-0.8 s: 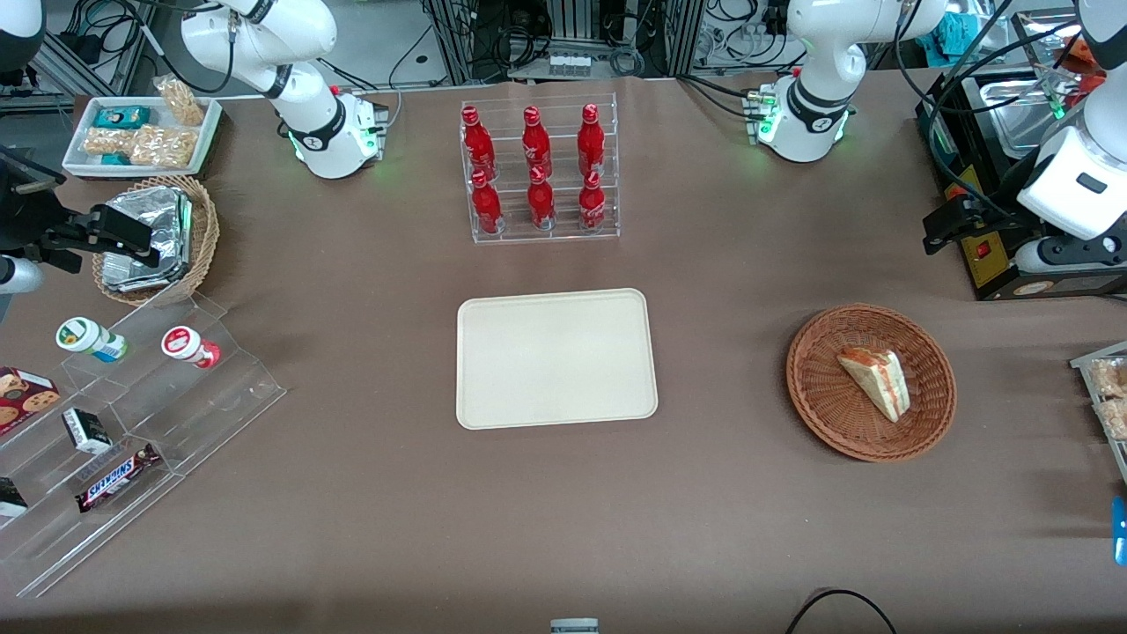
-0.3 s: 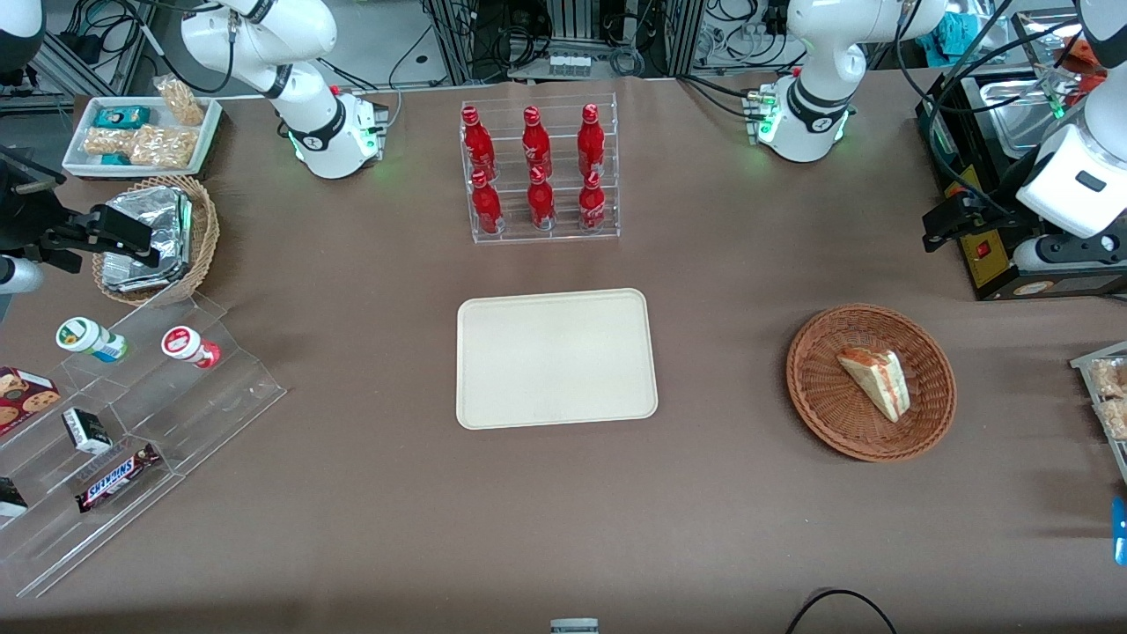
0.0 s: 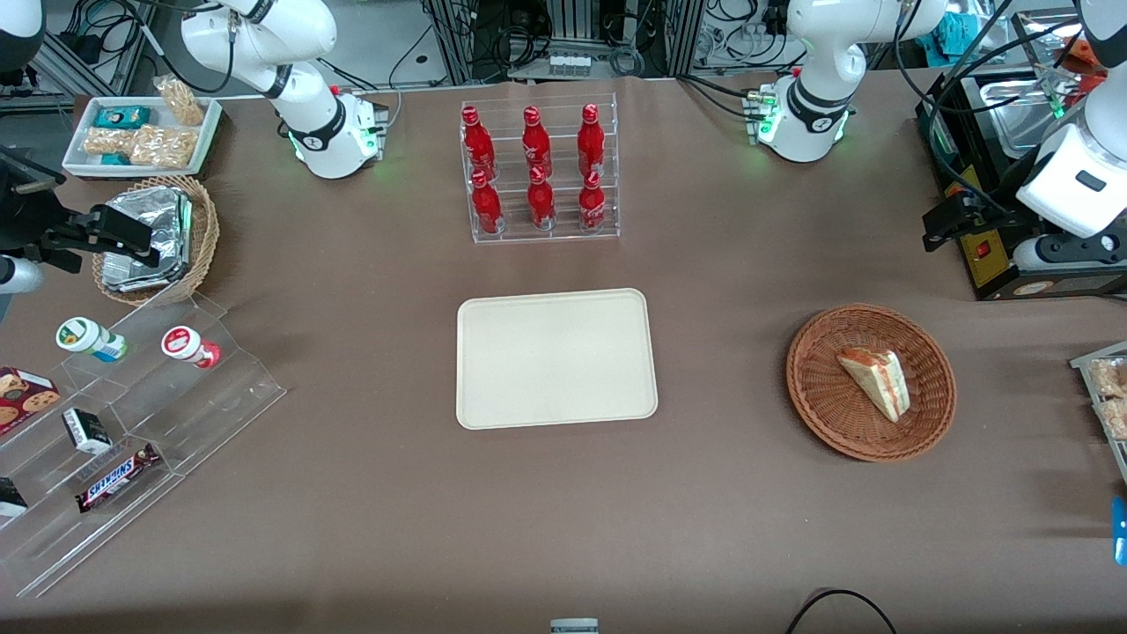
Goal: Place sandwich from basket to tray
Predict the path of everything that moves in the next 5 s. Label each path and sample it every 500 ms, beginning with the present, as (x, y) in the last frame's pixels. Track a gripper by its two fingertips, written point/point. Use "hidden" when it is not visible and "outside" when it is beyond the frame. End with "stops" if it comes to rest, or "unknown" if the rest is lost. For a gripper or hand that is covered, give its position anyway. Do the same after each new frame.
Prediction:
triangular sandwich: (879, 379) (879, 379) (879, 379) (879, 379) (879, 379) (876, 374) (833, 365) (689, 363) (589, 360) (559, 358) (551, 358)
gripper: (929, 246)/(1001, 241) (919, 256)/(989, 251) (884, 317)/(942, 311) (882, 357)/(927, 338) (875, 388)/(904, 356) (864, 373)/(877, 359) (838, 349)/(847, 347) (670, 346)/(678, 345) (575, 341)/(583, 339) (549, 337)/(556, 336) (533, 346)/(562, 340)

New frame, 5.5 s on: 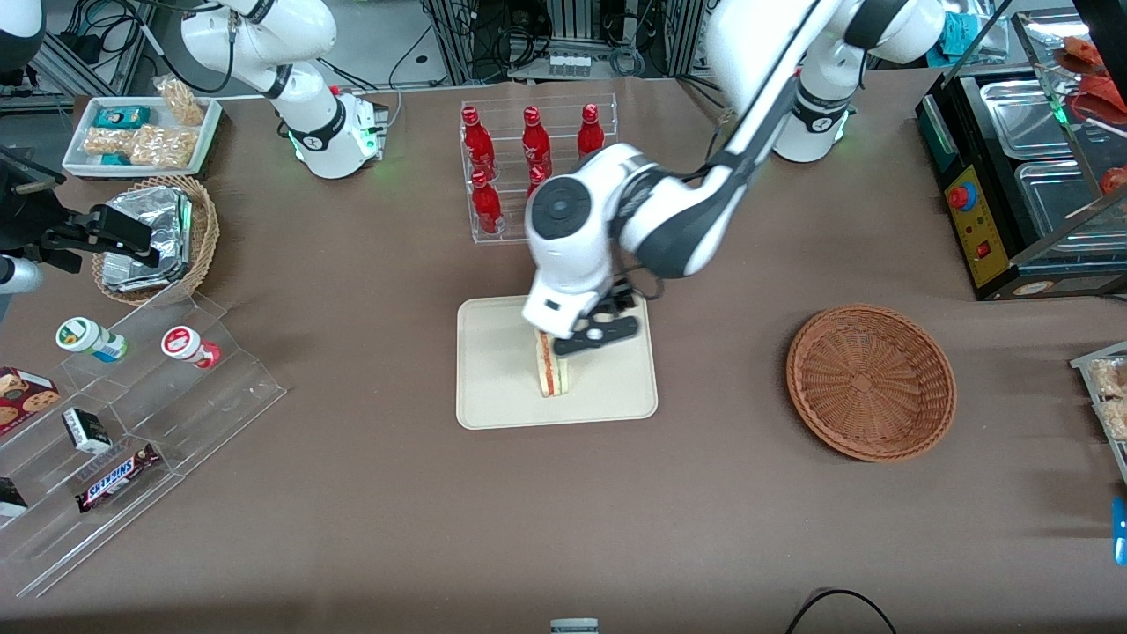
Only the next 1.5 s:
gripper: (565, 333)/(616, 318) (681, 350)/(736, 336) (789, 305)/(851, 298) (884, 275)/(950, 278)

